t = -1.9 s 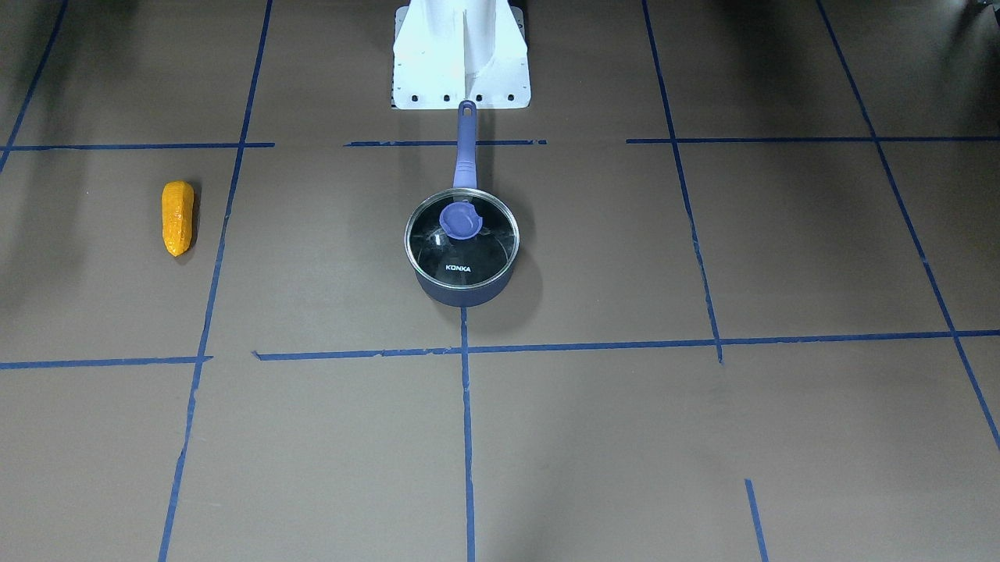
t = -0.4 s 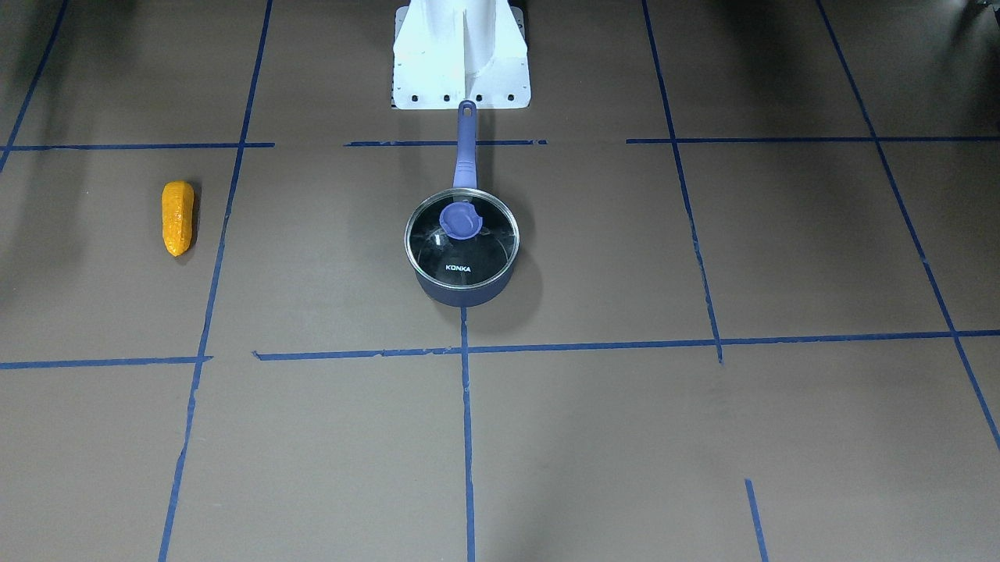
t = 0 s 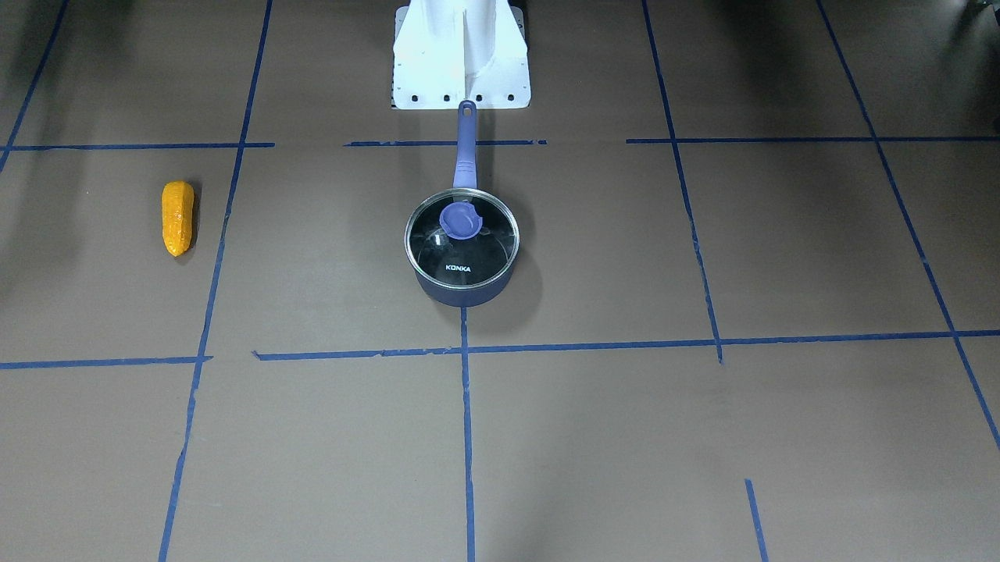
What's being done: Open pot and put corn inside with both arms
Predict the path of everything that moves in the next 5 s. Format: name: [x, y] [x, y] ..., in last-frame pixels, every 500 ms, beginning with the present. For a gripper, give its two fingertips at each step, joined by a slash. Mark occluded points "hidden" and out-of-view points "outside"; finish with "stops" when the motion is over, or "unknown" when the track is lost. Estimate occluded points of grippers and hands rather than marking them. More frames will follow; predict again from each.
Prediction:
glass lid with blue knob: [462, 237] [462, 237] [462, 237] [462, 237] [462, 237] [462, 237] [462, 237] [462, 236] [462, 235] [476, 233] [567, 228]
robot's left gripper: outside/[996, 127] outside/[963, 138] [854, 161]/[797, 149] [610, 156]/[553, 150] [518, 182]/[458, 170] [506, 205]/[450, 186] [485, 221]/[429, 202] [484, 233]/[429, 215] [477, 234]/[438, 222] [494, 223]/[453, 210] [607, 220]/[568, 206]

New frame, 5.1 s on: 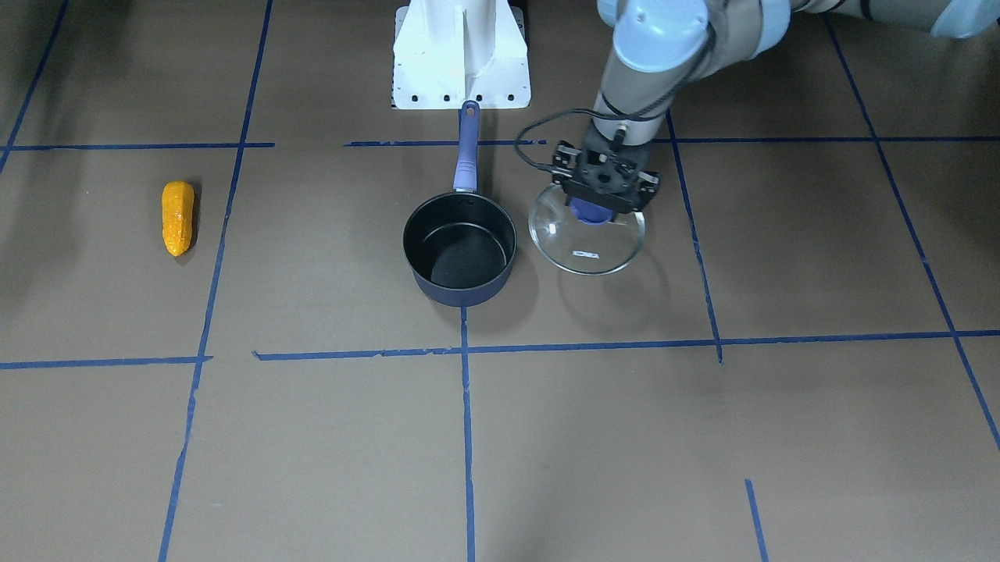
glass lid with blue knob: [587, 226] [630, 233] [636, 237] [637, 241] stops
yellow corn cob: [178, 217] [178, 217] [178, 217] [178, 217] [178, 217] [180, 216] [183, 215] [218, 213] [310, 210] [401, 208] [445, 218]
robot's left gripper: [624, 223]/[585, 210] [653, 227]/[617, 215] [662, 233]/[625, 223] [699, 232]/[645, 219] [748, 211]/[693, 201] [751, 209]/[696, 199] [751, 208]/[696, 198] [801, 199]/[743, 190] [938, 167]/[876, 155] [967, 156]/[904, 146] [971, 155]/[908, 145]
robot's right gripper: outside outside outside [61, 204]/[4, 216] [176, 217]/[122, 225] [206, 217]/[154, 225] [204, 223]/[165, 228] [228, 215]/[207, 219] [357, 208]/[334, 210] [457, 214]/[435, 212] [473, 223]/[450, 220]

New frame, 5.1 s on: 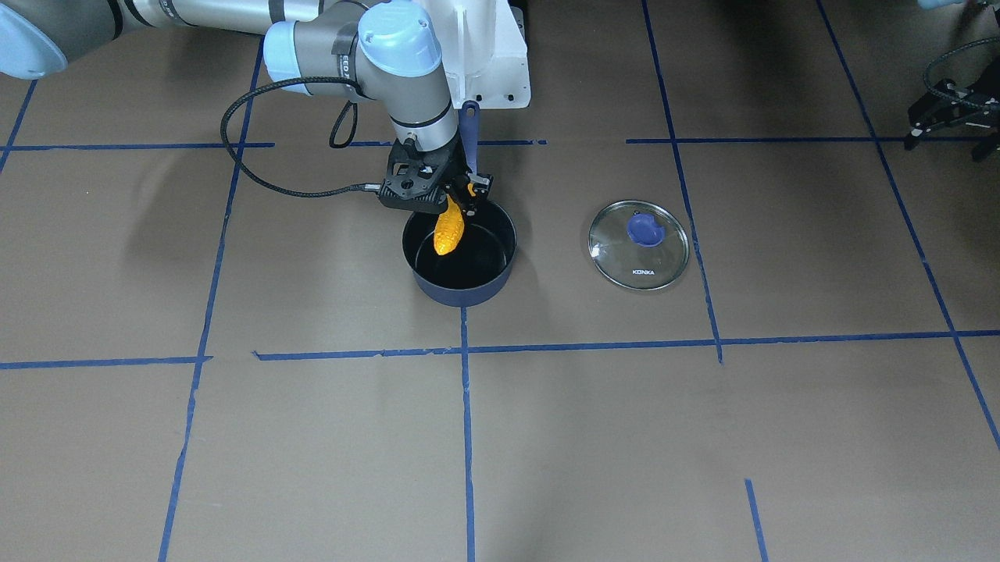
yellow corn cob: [453, 220] [458, 235] [463, 250] stops
robot's left gripper: [971, 155]/[908, 145] [975, 154]/[912, 144] outside/[939, 136] outside/[950, 131] outside/[954, 121] outside/[965, 113] outside/[968, 114] outside/[992, 115] stops
robot's right gripper: [474, 224]/[451, 222] [455, 226]/[412, 221] [257, 210]/[200, 206] [9, 186]/outside outside outside stops

